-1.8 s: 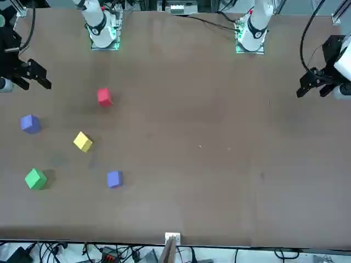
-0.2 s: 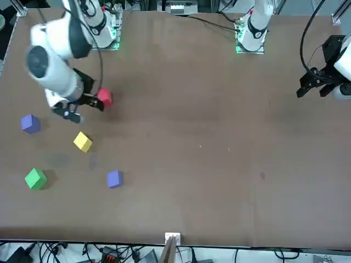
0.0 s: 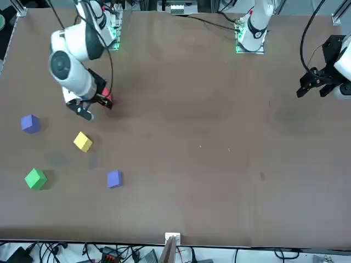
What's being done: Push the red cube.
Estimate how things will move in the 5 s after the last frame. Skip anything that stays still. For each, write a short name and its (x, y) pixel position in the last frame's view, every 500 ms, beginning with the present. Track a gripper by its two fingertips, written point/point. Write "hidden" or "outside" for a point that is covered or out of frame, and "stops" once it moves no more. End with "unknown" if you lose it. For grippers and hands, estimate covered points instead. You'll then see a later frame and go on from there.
red cube: (105, 97) (105, 97) (105, 97) (105, 97) (105, 97) (105, 97) (105, 98) (105, 98) (102, 99) (98, 100) (92, 100)
left gripper: (111, 108)/(99, 100) (116, 106)/(103, 96) (116, 104)/(103, 95) (116, 103)/(103, 93) (114, 103)/(103, 92) (112, 103)/(103, 92) (111, 103)/(103, 93) (111, 103)/(104, 93) (106, 104)/(101, 94) (101, 106)/(98, 95) (95, 107)/(93, 95)

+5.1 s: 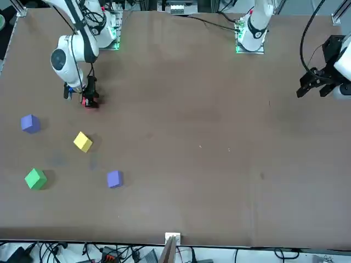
red cube: (90, 100) (82, 100) (75, 98) (68, 97) (62, 96) (55, 94) (47, 93) (42, 93) (37, 93) (34, 93) (32, 92)
left gripper: (94, 107)/(92, 95) (86, 107)/(85, 95) (78, 106)/(78, 94) (72, 103)/(73, 92) (66, 101)/(67, 90) (60, 100)/(61, 88) (54, 100)/(54, 89) (48, 100)/(49, 89) (43, 100)/(44, 90) (40, 100)/(42, 89) (40, 101)/(42, 86)

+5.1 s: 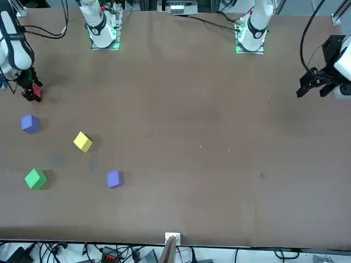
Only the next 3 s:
left gripper: (39, 101)/(42, 85) (41, 96)/(38, 80) (37, 96)/(30, 79) (35, 94)/(21, 82) (39, 91)/(18, 87) (48, 88)/(25, 88) (54, 87)/(31, 88)

